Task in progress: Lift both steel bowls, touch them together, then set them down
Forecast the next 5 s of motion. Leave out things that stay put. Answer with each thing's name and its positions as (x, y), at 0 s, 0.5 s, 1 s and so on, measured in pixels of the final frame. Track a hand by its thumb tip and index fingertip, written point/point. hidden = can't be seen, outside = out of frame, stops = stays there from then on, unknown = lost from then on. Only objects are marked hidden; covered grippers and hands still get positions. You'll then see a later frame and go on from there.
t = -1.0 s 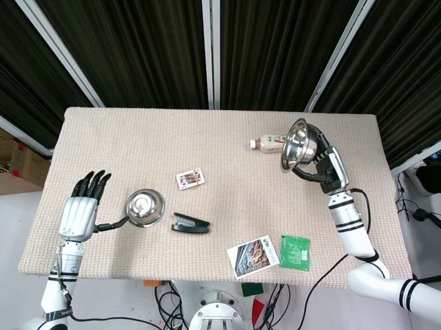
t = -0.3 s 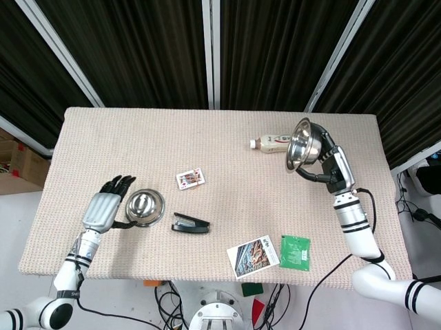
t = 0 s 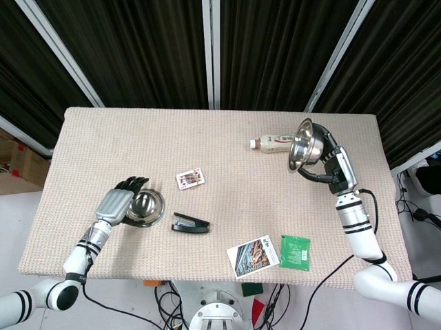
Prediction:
steel bowl: (145, 208) (145, 208) (148, 205) (153, 172) (177, 145) (208, 145) (218, 146) (222, 144) (216, 141) (225, 141) (218, 136)
steel bowl: (305, 146) (305, 146) (305, 146) (292, 152) (268, 154) (254, 148) (246, 147) (242, 147) (245, 144) (240, 141) (244, 141)
left robot hand: (143, 223)/(148, 179) (143, 223)/(151, 185) (145, 220)/(150, 187) (153, 191)/(150, 155) (179, 166)/(172, 127) (208, 165)/(202, 126) (217, 165)/(213, 126) (221, 163)/(216, 124) (215, 160)/(210, 122) (223, 162)/(220, 122) (216, 156)/(212, 117)
right robot hand: (299, 168)/(312, 124) (298, 169)/(312, 124) (298, 169)/(312, 125) (286, 173)/(297, 131) (263, 174)/(272, 133) (249, 169)/(257, 127) (239, 169)/(246, 126) (234, 169)/(241, 126) (240, 166)/(248, 124) (232, 162)/(241, 119) (239, 163)/(248, 121)

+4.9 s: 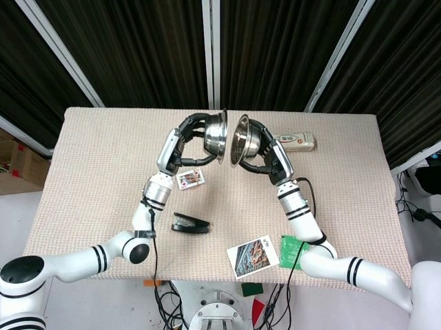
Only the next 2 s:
steel bowl: (216, 135) (223, 139) (167, 142) (110, 174) (116, 181)
steel bowl: (245, 141) (240, 142) (280, 151) (313, 178) (308, 179)
left robot hand: (215, 156)/(210, 117) (220, 158)/(218, 120) (167, 159)/(160, 124) (114, 190)/(105, 155) (114, 196)/(106, 151)
right robot hand: (240, 162)/(249, 120) (232, 164)/(240, 122) (272, 173)/(282, 130) (307, 197)/(313, 159) (309, 204)/(316, 160)

